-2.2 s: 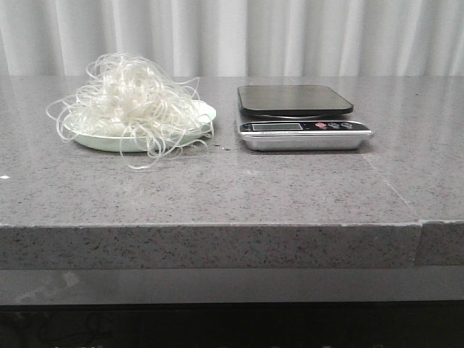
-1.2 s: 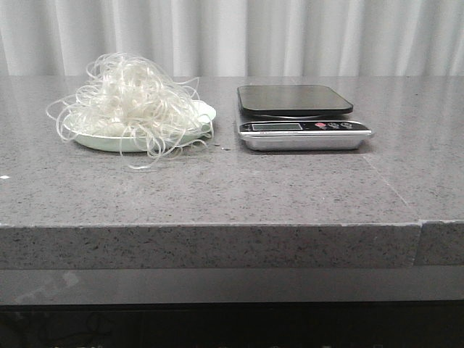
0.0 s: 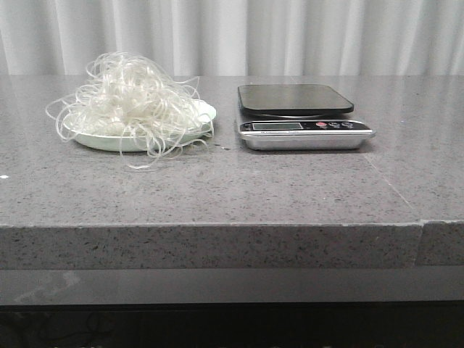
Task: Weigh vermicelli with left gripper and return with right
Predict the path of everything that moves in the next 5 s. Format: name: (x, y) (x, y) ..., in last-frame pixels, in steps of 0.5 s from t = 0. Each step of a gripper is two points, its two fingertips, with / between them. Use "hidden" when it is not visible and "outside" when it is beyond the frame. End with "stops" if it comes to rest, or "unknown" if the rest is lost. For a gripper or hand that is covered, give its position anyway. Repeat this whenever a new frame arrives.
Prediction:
white vermicelli bundle: (132, 106) (132, 106) (132, 106) (133, 109) (132, 107) (193, 61) (283, 14) (292, 69) stops
left gripper: outside outside (37, 24)/(104, 33) (111, 74)/(147, 77) (131, 77)/(147, 76) outside outside (285, 25)/(297, 25) (281, 15)/(320, 17) outside outside

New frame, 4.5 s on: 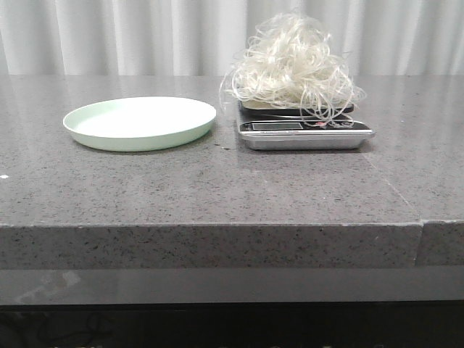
white vermicelli bundle: (294, 70) (294, 70) (294, 70) (294, 70) (293, 72) (281, 72) (220, 62) (158, 52) (135, 70) (138, 99) (138, 99)
right gripper: outside outside outside (286, 31)/(333, 27) (287, 44)/(319, 42) (279, 59)/(289, 59) (220, 39)/(231, 39) (162, 18)/(173, 18) (134, 17)/(156, 14) (129, 26)/(166, 20) outside

